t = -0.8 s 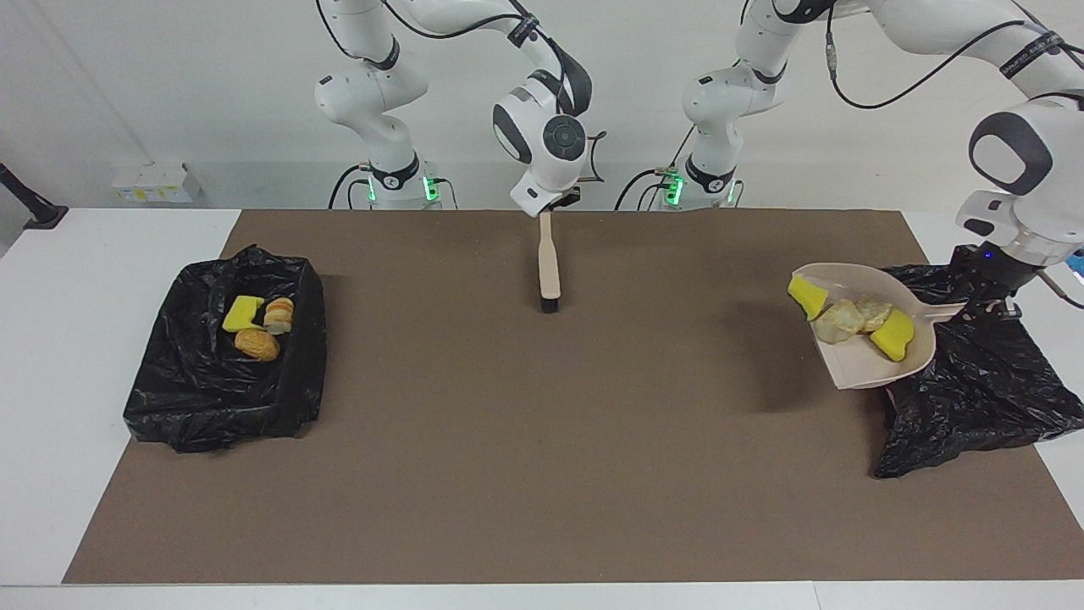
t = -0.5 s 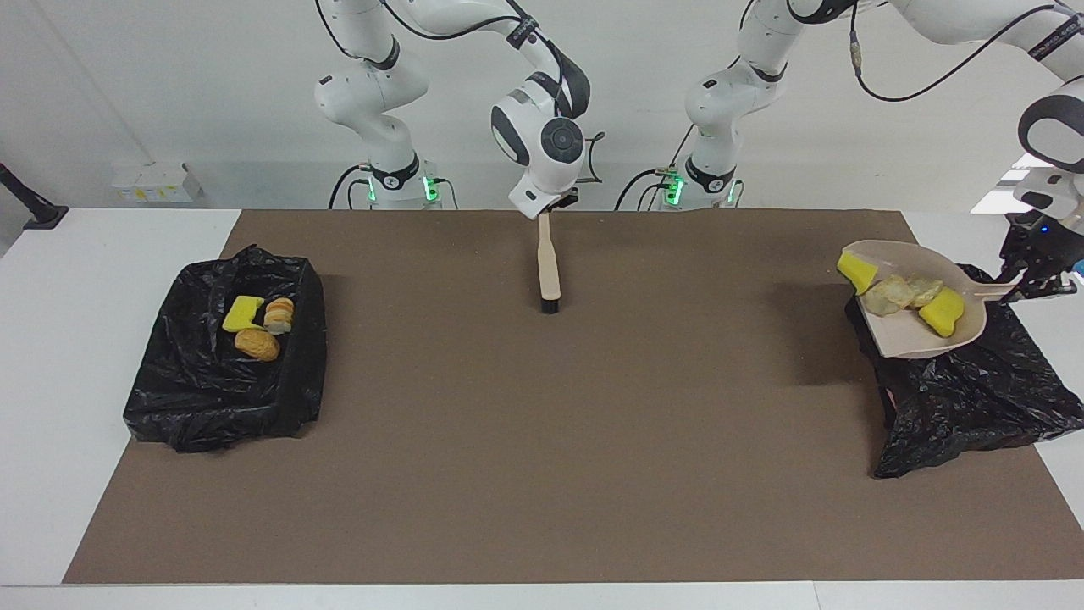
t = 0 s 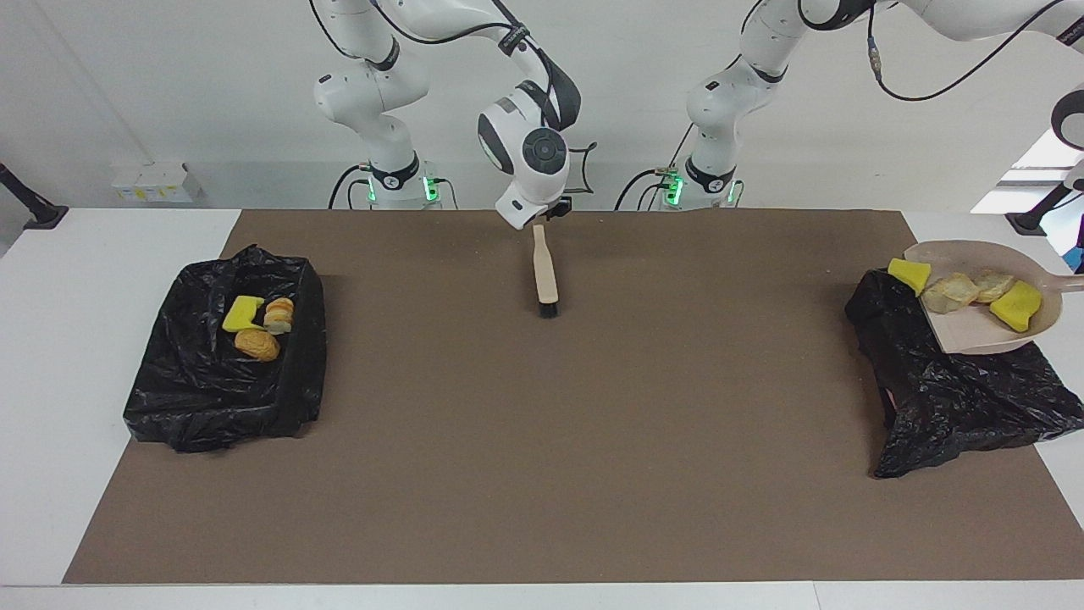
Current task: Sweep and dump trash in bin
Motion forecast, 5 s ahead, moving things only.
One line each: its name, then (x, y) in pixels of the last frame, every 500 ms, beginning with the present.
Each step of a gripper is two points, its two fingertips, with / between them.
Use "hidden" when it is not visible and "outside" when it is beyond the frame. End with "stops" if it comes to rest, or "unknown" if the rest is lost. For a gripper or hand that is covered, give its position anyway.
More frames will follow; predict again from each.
beige dustpan: (987, 295) (1018, 308) (1032, 312) (1044, 290) (1010, 290) (906, 309) (809, 319) (721, 314) (665, 316) (615, 341) (580, 375)
small yellow sponge piece: (910, 273) (913, 323) (904, 320) stops
golden bread piece: (950, 293) (984, 310) (936, 332) stops
pale bread slice: (989, 288) (1028, 293) (995, 318) (960, 336) stops
large yellow sponge piece: (1015, 305) (1060, 312) (1047, 328) (997, 341) stops
robot's left gripper: outside outside outside outside outside (985, 249)/(999, 262) (871, 245)/(886, 256) (757, 238)/(773, 246) (674, 238)/(691, 242) (615, 265)/(631, 267) (572, 312)/(588, 313)
robot's right gripper: (525, 218)/(546, 218) (489, 244)/(531, 248) (415, 269)/(463, 274) (349, 241)/(405, 251) (322, 213)/(381, 226) (331, 203)/(387, 214) (308, 205)/(367, 215) (301, 205)/(360, 216) (304, 207)/(363, 216) (293, 208)/(352, 218) (292, 208)/(350, 218)

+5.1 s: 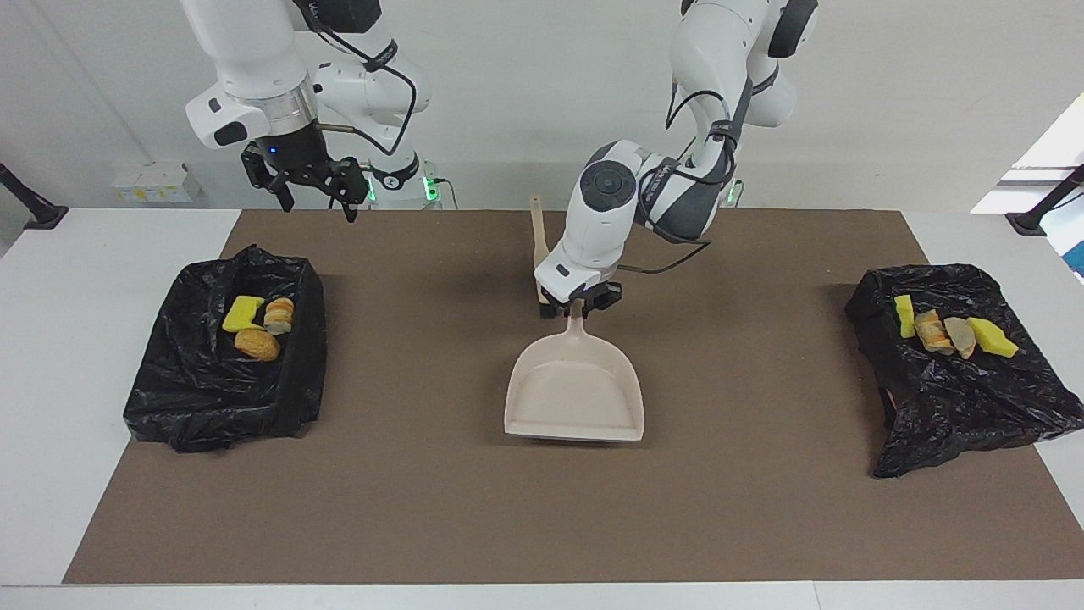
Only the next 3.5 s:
beige dustpan: (574, 381) (561, 390) (557, 395) stops
robot's left gripper: (568, 314)/(583, 315) (552, 324)/(567, 325) (547, 331)/(562, 331) (552, 336)/(599, 335) (632, 349)/(681, 347) (748, 330)/(801, 335) (820, 286)/(875, 293) (815, 270)/(874, 275)

